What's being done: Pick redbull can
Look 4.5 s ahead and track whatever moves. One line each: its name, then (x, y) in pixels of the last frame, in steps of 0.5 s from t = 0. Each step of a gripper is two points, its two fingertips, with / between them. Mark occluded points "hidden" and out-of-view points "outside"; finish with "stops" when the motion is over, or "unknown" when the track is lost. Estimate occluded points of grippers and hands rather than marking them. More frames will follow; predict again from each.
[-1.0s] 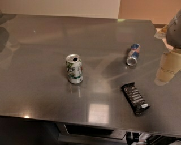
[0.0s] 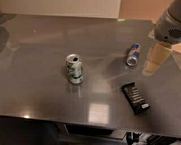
blue and silver Red Bull can: (133, 55) (133, 55) (133, 55) (133, 55) (133, 55) (133, 55) (133, 55) (134, 54) (132, 52) (129, 48)
robot gripper: (147, 74)/(149, 35) (134, 65)/(151, 37) (127, 59)/(155, 40) (123, 55)/(157, 44) (120, 51)/(155, 46) (121, 52)/(151, 49) (124, 54)/(144, 53) (127, 53)/(140, 51) (125, 50)/(136, 48) (121, 48)/(132, 45)

